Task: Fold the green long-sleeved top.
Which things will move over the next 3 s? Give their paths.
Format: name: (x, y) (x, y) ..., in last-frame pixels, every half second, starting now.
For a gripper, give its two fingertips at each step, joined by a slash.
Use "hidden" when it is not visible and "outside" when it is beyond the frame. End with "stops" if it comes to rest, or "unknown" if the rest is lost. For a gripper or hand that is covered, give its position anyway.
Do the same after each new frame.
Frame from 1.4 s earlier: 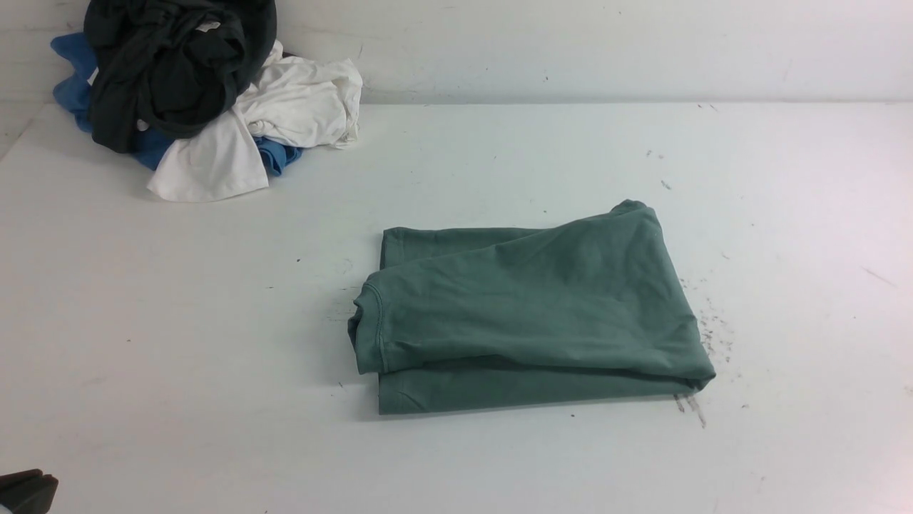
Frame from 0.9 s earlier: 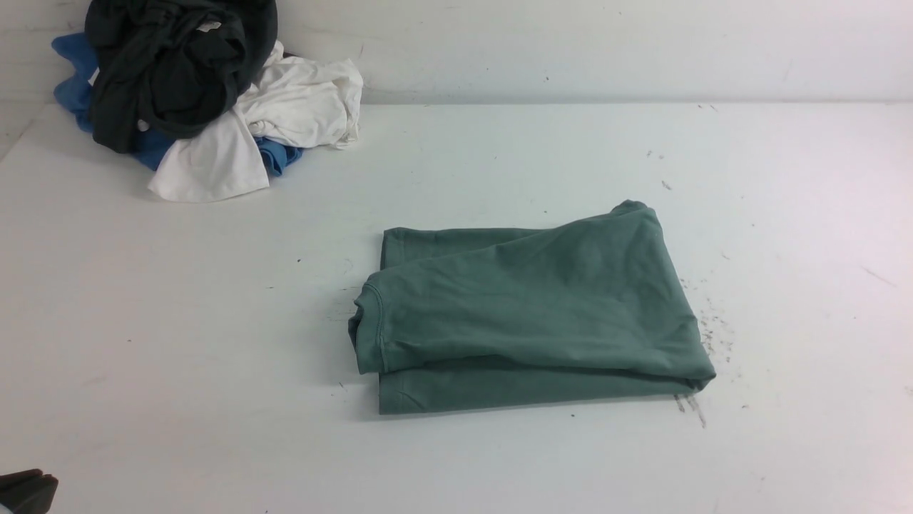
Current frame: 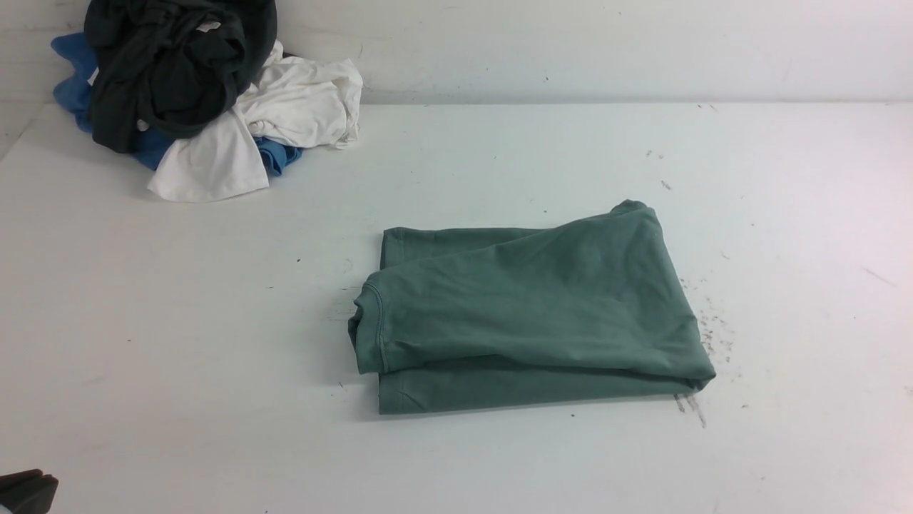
robot's left gripper: (32, 492)/(32, 492) (38, 443)/(38, 443) outside (22, 513)/(22, 513) stops

